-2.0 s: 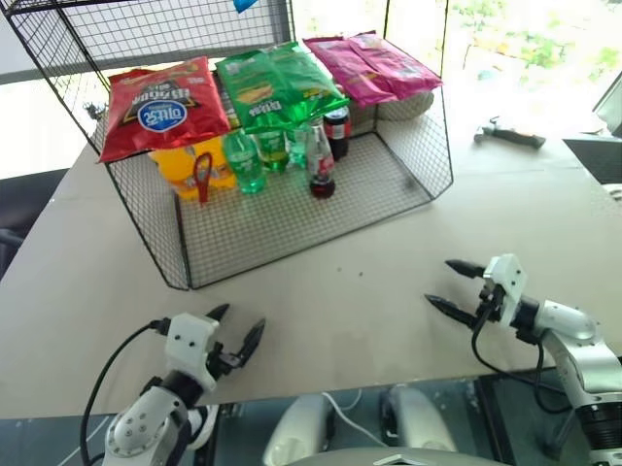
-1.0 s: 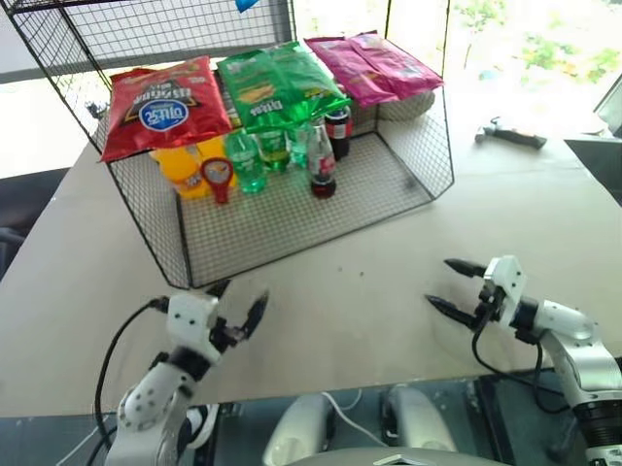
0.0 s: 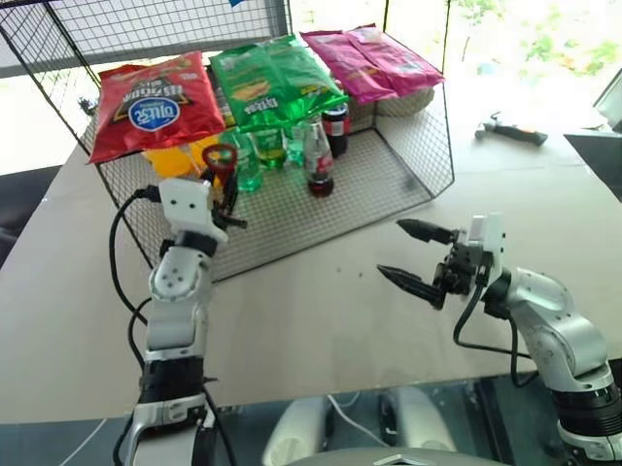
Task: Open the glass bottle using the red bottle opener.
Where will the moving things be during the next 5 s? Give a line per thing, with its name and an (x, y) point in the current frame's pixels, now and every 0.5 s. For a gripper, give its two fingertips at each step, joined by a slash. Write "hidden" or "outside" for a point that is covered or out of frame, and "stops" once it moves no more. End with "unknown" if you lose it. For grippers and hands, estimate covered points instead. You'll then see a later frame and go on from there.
red bottle opener: (220, 165) (210, 174) (201, 183) (207, 179) (207, 181) (209, 178) (212, 179) (238, 183) (307, 194) (341, 205) (343, 208)
left gripper: (212, 167)/(234, 169) (220, 173)/(247, 180) (228, 180)/(260, 190) (188, 169)/(241, 182) (154, 162)/(216, 172) (177, 166)/(219, 176) (208, 169)/(216, 171) (233, 175)/(243, 175) (309, 188)/(315, 190) (341, 198)/(346, 200) (344, 200)/(349, 202)
right gripper: (397, 221)/(377, 266) (397, 221)/(377, 265) (398, 220)/(377, 264) (399, 220)/(378, 264) (400, 220)/(379, 263) (401, 220)/(379, 263) (402, 219)/(379, 262) (402, 219)/(380, 260) (366, 221)/(346, 249) (342, 226)/(322, 250) (342, 238)/(335, 248)

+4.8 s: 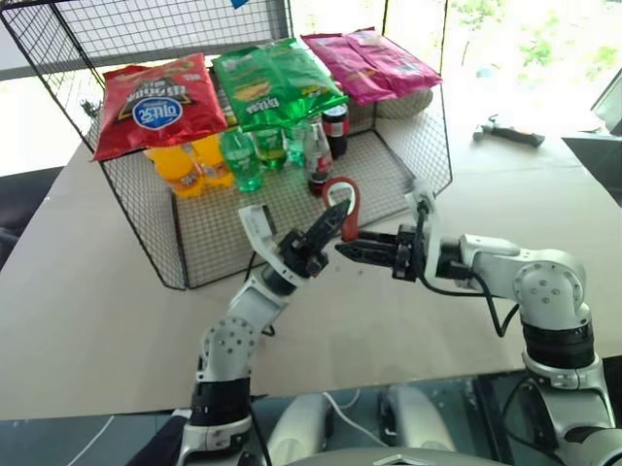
red bottle opener: (344, 207) (341, 210) (412, 176) (427, 156) (434, 152) (435, 156) (457, 145) (467, 135) (465, 134) (462, 135) (455, 137)
glass cola bottle: (320, 161) (320, 161) (320, 161) (320, 161) (321, 161) (324, 160) (333, 202) (341, 234) stops
red metal bottle cap: (313, 118) (313, 118) (313, 118) (313, 118) (315, 118) (320, 118) (327, 162) (336, 194) (339, 198) stops
left gripper: (345, 199)/(350, 201) (343, 202)/(349, 204) (313, 189)/(347, 200) (298, 160)/(334, 167) (299, 146)/(332, 153) (312, 149)/(342, 155) (323, 191)/(358, 202) (329, 220)/(369, 243) (331, 207)/(376, 236) (332, 198)/(375, 222) (332, 200)/(370, 215)
right gripper: (344, 234)/(334, 247) (340, 244)/(336, 249) (400, 205)/(398, 208) (416, 184)/(411, 187) (424, 179)/(418, 182) (426, 183)/(420, 186) (447, 173)/(440, 175) (457, 163)/(449, 164) (454, 162)/(446, 162) (451, 163)/(444, 163) (446, 165)/(439, 166)

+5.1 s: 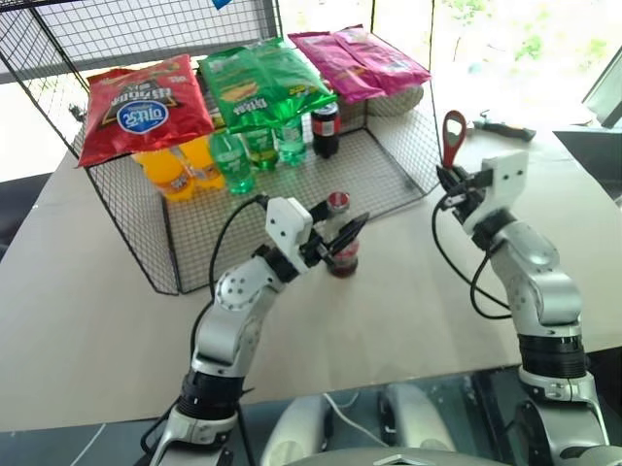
red bottle opener: (452, 138) (370, 196) (351, 201) (353, 200) (355, 192) (357, 183) (360, 176) (363, 182) (363, 190) (368, 187) (386, 182)
red metal bottle cap: (338, 200) (336, 202) (338, 202) (339, 202) (339, 202) (338, 202) (338, 202) (338, 203) (334, 205) (327, 285) (295, 326)
left gripper: (330, 200)/(369, 214) (329, 202)/(368, 215) (330, 202)/(368, 214) (331, 202)/(368, 214) (332, 201)/(369, 213) (332, 200)/(369, 212) (332, 201)/(370, 215) (331, 204)/(371, 225) (330, 207)/(371, 232) (331, 205)/(372, 232) (327, 210)/(367, 239)
right gripper: (443, 166)/(436, 167) (383, 195)/(380, 204) (367, 191)/(366, 201) (371, 185)/(370, 194) (375, 173)/(373, 183) (379, 159)/(377, 169) (383, 154)/(382, 164) (385, 164)/(383, 174) (385, 176)/(382, 185) (389, 174)/(386, 184) (406, 175)/(402, 183)

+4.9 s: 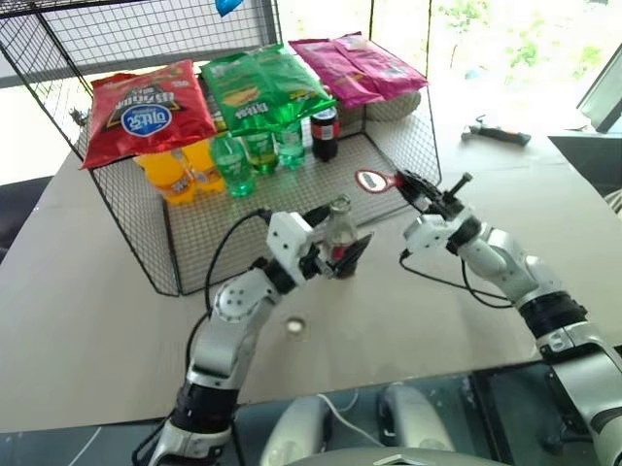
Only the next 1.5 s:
red bottle opener: (378, 181) (418, 187) (417, 224) (417, 261)
left gripper: (331, 204)/(373, 233) (311, 232)/(343, 264) (270, 224)/(307, 250) (229, 216)/(271, 235)
right gripper: (399, 172)/(396, 181) (432, 187)/(427, 194) (442, 216)/(427, 233) (451, 245)/(428, 273)

